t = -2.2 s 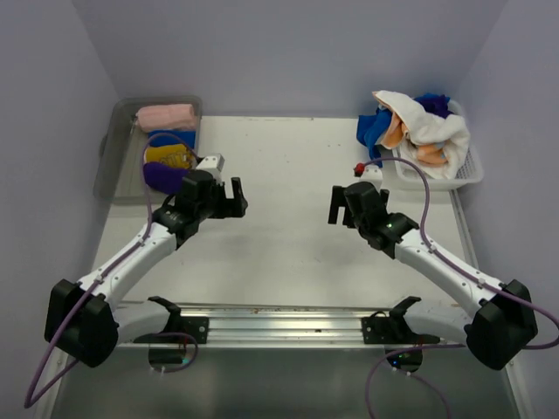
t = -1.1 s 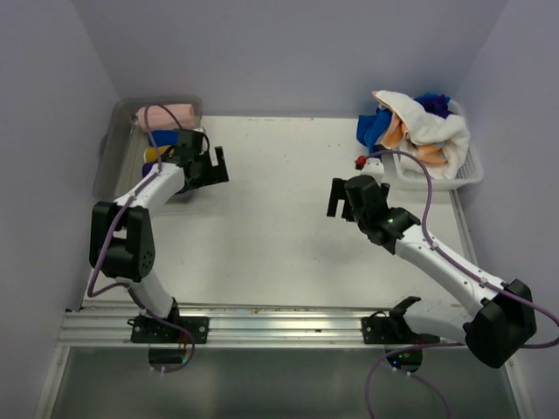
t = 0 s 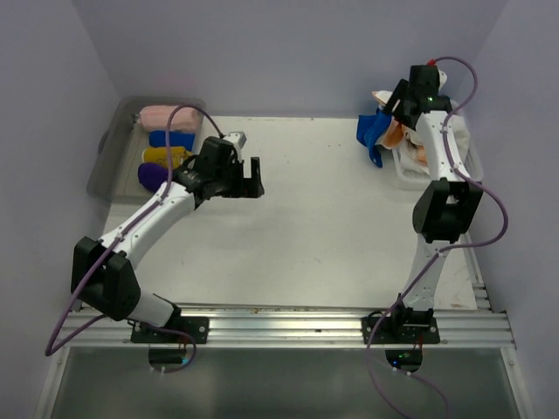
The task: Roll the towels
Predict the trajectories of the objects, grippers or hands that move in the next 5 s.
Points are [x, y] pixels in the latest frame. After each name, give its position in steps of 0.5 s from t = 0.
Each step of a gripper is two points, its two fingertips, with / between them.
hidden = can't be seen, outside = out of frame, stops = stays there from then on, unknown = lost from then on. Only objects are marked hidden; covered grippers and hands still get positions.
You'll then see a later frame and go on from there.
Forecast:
white towel: [430, 129] [430, 129] [430, 129] [430, 129] [430, 130] [431, 127] [438, 120] [445, 112] [443, 108] [432, 96] [373, 150]
orange patterned towel: [411, 140] [411, 140] [411, 140] [411, 140] [410, 140] [409, 139] [408, 138] [405, 139] [394, 145] [388, 155] [372, 178]
robot's left gripper: [235, 191]/[263, 191] [243, 206]/[271, 209] [245, 210]/[273, 215] [248, 215]/[276, 221] [249, 218]/[278, 224] [250, 222]/[279, 228] [253, 222]/[281, 229] [253, 217]/[281, 224] [254, 219]/[283, 226] [254, 219]/[282, 226] [246, 211]/[275, 215]
robot's right gripper: [390, 114]/[412, 125] [406, 118]/[414, 123] [405, 114]/[411, 119] [413, 118]/[413, 118] [406, 115]/[420, 126] [414, 125]/[414, 126] [442, 94]/[442, 94] [475, 56]/[476, 56] [483, 37]/[484, 37] [488, 16]/[489, 17] [406, 57]/[407, 56]

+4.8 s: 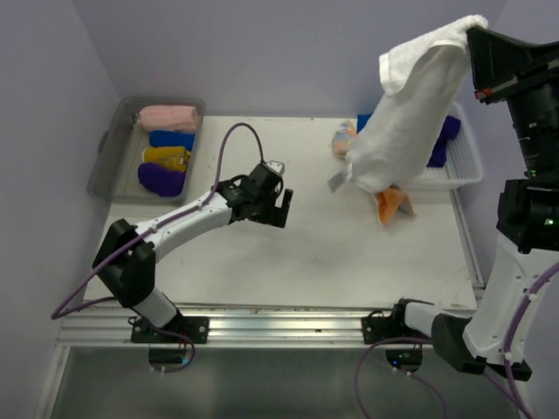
white towel: [411, 112] [329, 194] [308, 227] [307, 227] [307, 227] [307, 227] [309, 227] [311, 226] [314, 224] [297, 206] [298, 181]
orange patterned towel: [371, 173] [374, 185] [374, 185] [387, 164] [403, 137] [420, 110] [415, 128] [411, 141] stops
robot's left gripper: [254, 214]/[283, 221] [216, 197]/[245, 193] [223, 196]/[254, 195] [258, 225]/[268, 227] [265, 222]/[265, 223] [267, 223]/[267, 223] [255, 202]/[282, 204] [206, 239]/[236, 237] [232, 228]/[232, 228] [235, 188]/[235, 188] [183, 111]/[183, 111]
robot's right gripper: [475, 25]/[476, 25] [289, 117]/[290, 117] [324, 143]/[353, 145] [341, 160]/[364, 165] [365, 123]/[366, 123] [471, 63]/[472, 64] [389, 110]/[416, 124] [372, 163]/[403, 174] [362, 245]/[387, 262] [363, 229]/[364, 229] [421, 131]/[422, 131]

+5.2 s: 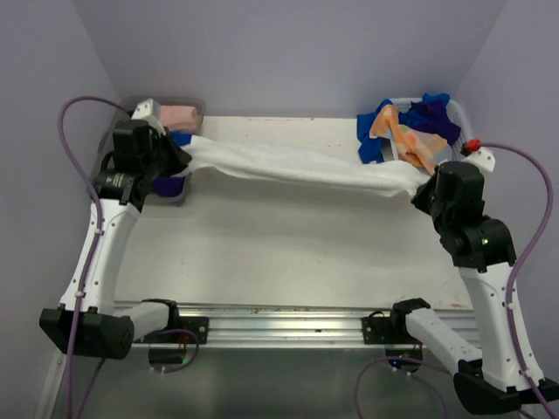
white towel: [301, 168] [306, 214] [306, 215] [308, 215] [309, 213] [309, 211] [305, 205] [312, 190] [339, 179] [318, 200] [296, 235]
robot's left gripper: [189, 156]/[189, 156] [178, 227]/[195, 220] [173, 245]/[190, 236] [187, 231]/[188, 231] [184, 205]/[184, 205] [180, 197]/[180, 197] [181, 197]/[182, 197] [183, 171]/[183, 171] [162, 136]/[163, 136] [64, 117]/[64, 117] [100, 147]/[100, 147]
robot's right gripper: [423, 188]/[423, 188] [404, 213]/[433, 230] [382, 225]/[407, 239] [393, 247]/[414, 267] [396, 263]/[412, 286] [405, 273]/[415, 292] [408, 273]/[409, 274] [449, 197]/[450, 198] [500, 149]/[500, 150] [542, 156]/[543, 157] [489, 186]/[490, 187]

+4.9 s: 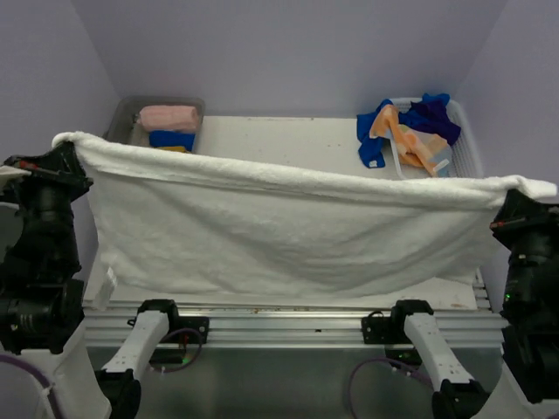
white towel: [293, 225] [300, 244] [295, 232] [299, 238] [301, 242] stops
robot's left gripper: [66, 140]/[67, 140] [161, 203]/[162, 203] [161, 195]/[161, 195] [166, 213]/[166, 213] [170, 242]/[170, 242] [168, 251]/[169, 251] [171, 264]/[171, 264] [168, 253]/[168, 253] [169, 243]/[169, 242] [171, 262]/[172, 261] [171, 261]/[171, 261]
robot's right gripper: [519, 188]/[519, 188] [415, 202]/[416, 203] [408, 180]/[409, 180] [417, 208]/[418, 208] [424, 230]/[425, 231] [432, 238]/[432, 238] [426, 246]/[427, 246] [426, 233]/[427, 233] [425, 220]/[425, 220] [424, 238]/[424, 238] [426, 241]/[426, 241]

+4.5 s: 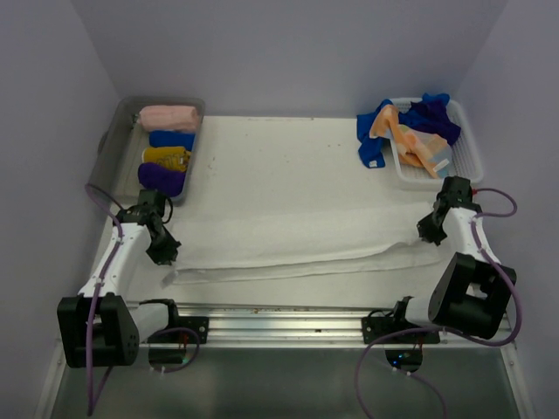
white towel: [301, 244] [302, 246] [303, 248] [304, 249] [303, 249] [288, 249] [264, 250] stops
robot's left gripper: [171, 262]/[172, 261] [171, 261]/[171, 260] [170, 267]/[172, 266] [159, 259]/[184, 241] [193, 245]/[213, 236] [174, 247]/[192, 233] [177, 233]/[197, 221] [179, 251]/[199, 239] [168, 253]/[188, 239] stops
robot's right gripper: [423, 238]/[424, 238] [426, 239]/[426, 240] [425, 252]/[426, 253] [414, 227]/[434, 247] [387, 237]/[395, 241] [367, 232]/[376, 236] [345, 229]/[356, 232] [373, 249]/[379, 252] [375, 246]/[390, 254] [366, 259]/[375, 265] [374, 260]/[374, 260]

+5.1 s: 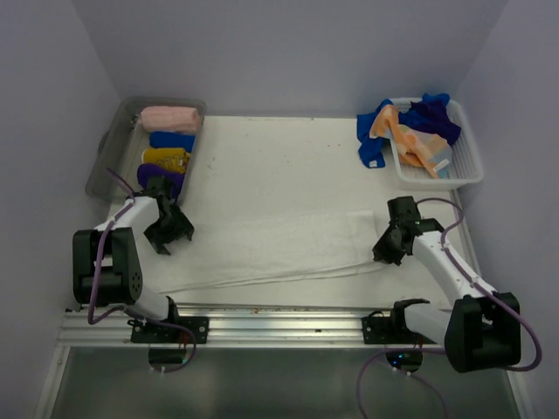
white towel: [264, 250] [264, 251] [264, 251] [264, 251] [264, 251] [266, 250] [265, 250] [265, 250] [265, 250] [266, 250] [281, 244]
robot's left gripper: [169, 252]/[189, 239] [169, 252]/[189, 239] [168, 246]/[188, 232] [167, 246]/[187, 233] [167, 246]/[187, 232] [167, 247]/[187, 233] [166, 247]/[186, 234] [165, 246]/[185, 233] [165, 246]/[185, 233] [165, 246]/[185, 233] [194, 252]/[215, 242]
robot's right gripper: [376, 258]/[376, 259] [379, 269]/[380, 270] [374, 234]/[389, 242] [372, 235]/[382, 238] [353, 222]/[360, 223] [361, 220]/[369, 222] [373, 237]/[385, 241] [369, 238]/[384, 243] [367, 240]/[384, 247] [372, 241]/[372, 241] [402, 220]/[403, 220]

